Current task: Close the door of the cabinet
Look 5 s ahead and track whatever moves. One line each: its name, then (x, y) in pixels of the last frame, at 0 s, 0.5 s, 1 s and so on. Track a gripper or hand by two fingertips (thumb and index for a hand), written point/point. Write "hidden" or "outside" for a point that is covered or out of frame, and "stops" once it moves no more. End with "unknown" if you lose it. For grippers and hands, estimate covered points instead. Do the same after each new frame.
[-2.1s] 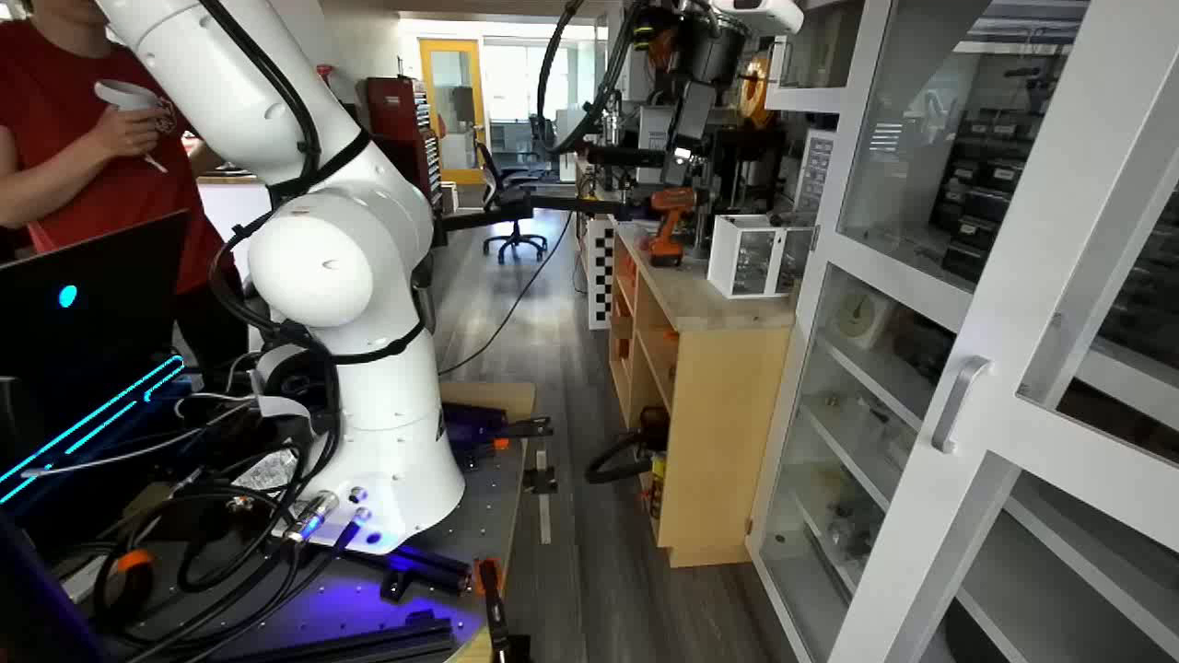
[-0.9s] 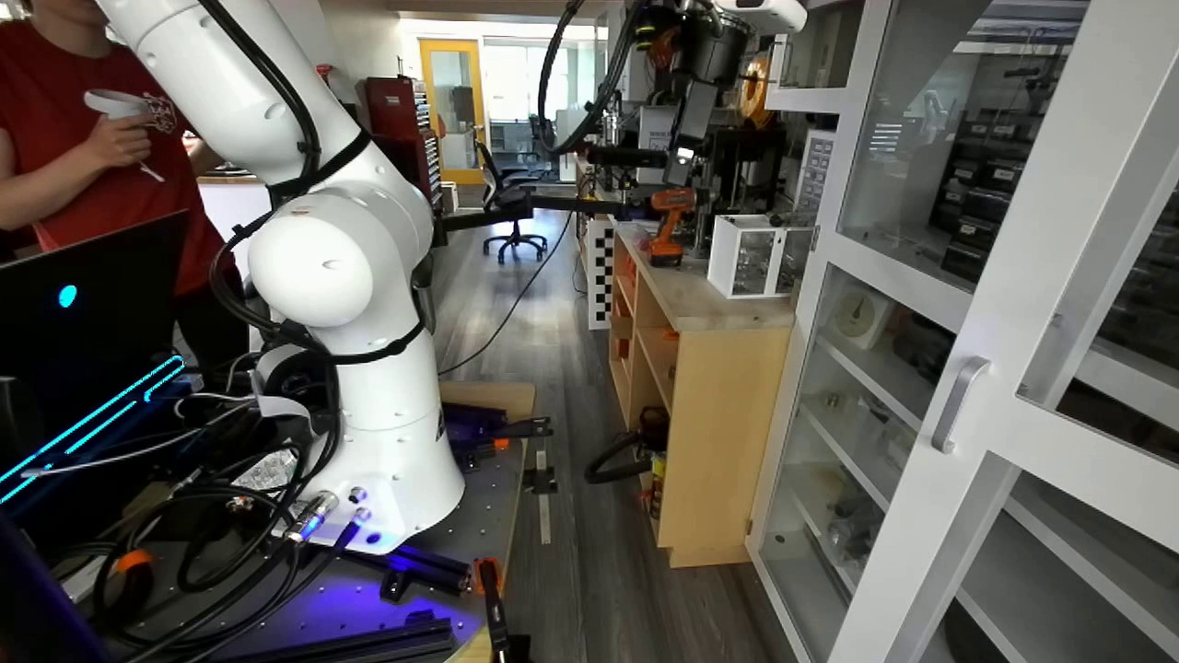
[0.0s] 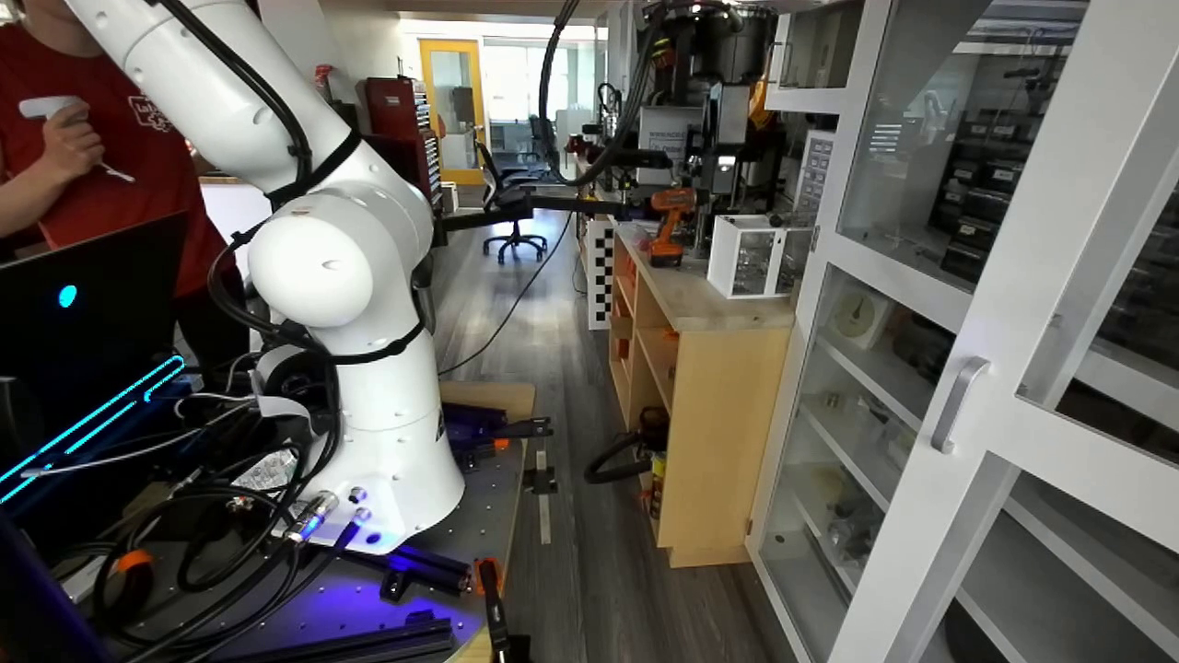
human hand: (68, 107)/(88, 109) (68, 117)/(90, 117) (70, 112)/(92, 112) (114, 103)/(136, 113) (109, 107)/(133, 116) (115, 122)/(140, 127) (121, 137)/(146, 137) (127, 145)/(152, 143) (126, 96)/(152, 103) (137, 103)/(161, 108) (147, 116)/(168, 119)
gripper: (724, 193)/(713, 186) (738, 195)/(721, 188) (755, 210)/(734, 202) (755, 212)/(734, 204) (776, 201)/(753, 193) (800, 202)/(767, 195) (846, 218)/(794, 210) (889, 252)/(824, 240) (903, 268)/(834, 255) (904, 281)/(835, 266) (935, 303)/(856, 288)

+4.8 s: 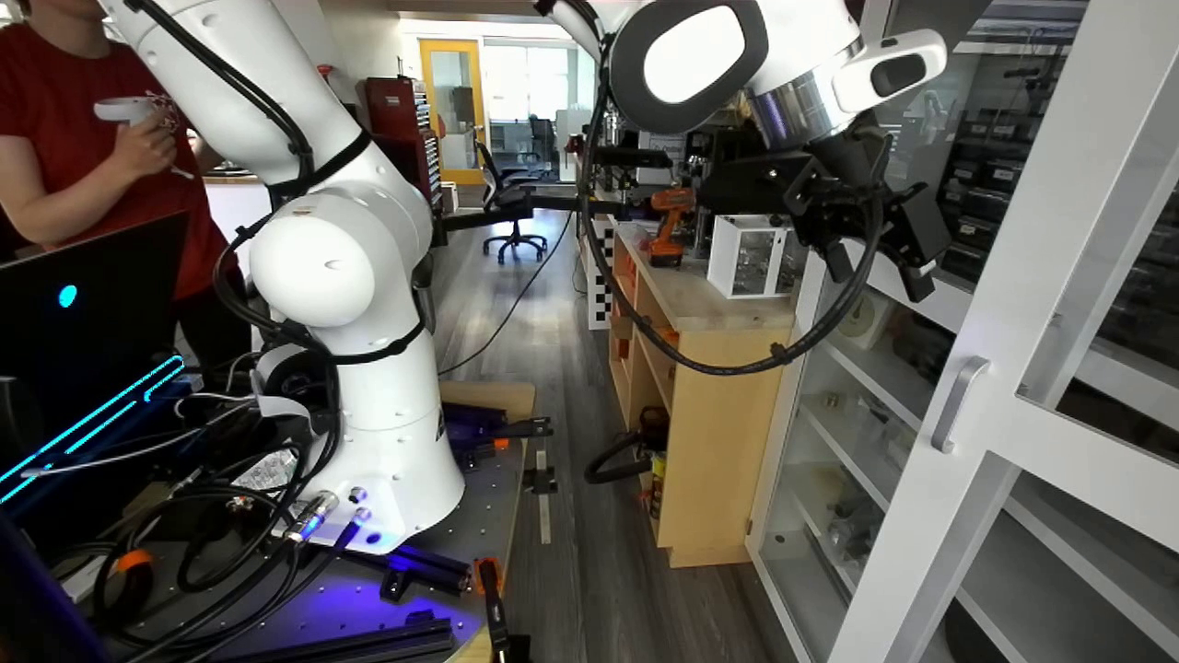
human hand: (144, 109)/(164, 112) (153, 128)/(175, 129) (162, 147)/(186, 145) (172, 160)/(195, 160) (181, 172)/(204, 174) (192, 182)/(215, 186) (205, 186)/(228, 191) (216, 187)/(238, 193) (214, 183)/(233, 192) (208, 176)/(227, 187) (223, 180)/(239, 192)
gripper: (922, 294)/(848, 279) (946, 320)/(863, 301) (958, 343)/(872, 316) (966, 364)/(880, 336) (980, 370)/(892, 343) (1004, 387)/(910, 354) (988, 404)/(913, 374) (975, 407)/(911, 380) (991, 405)/(926, 381) (980, 402)/(958, 394) (980, 399)/(963, 392)

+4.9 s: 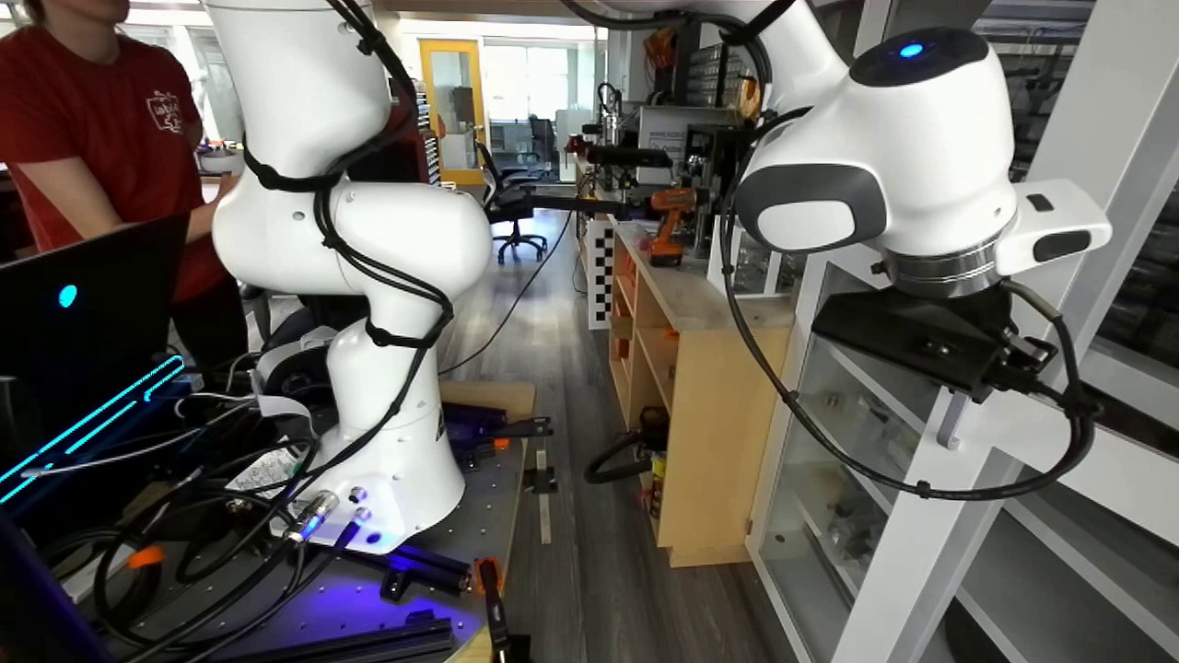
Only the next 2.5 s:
white-framed glass sliding door: (1057, 407) (1064, 410) (1075, 416) (1091, 424) (1109, 435) (1115, 438)
gripper: (979, 400)/(962, 393) (991, 395)/(974, 388) (1010, 390)/(994, 383) (1046, 381)/(1030, 376) (1092, 375)/(1075, 370) (1102, 377)/(1070, 370)

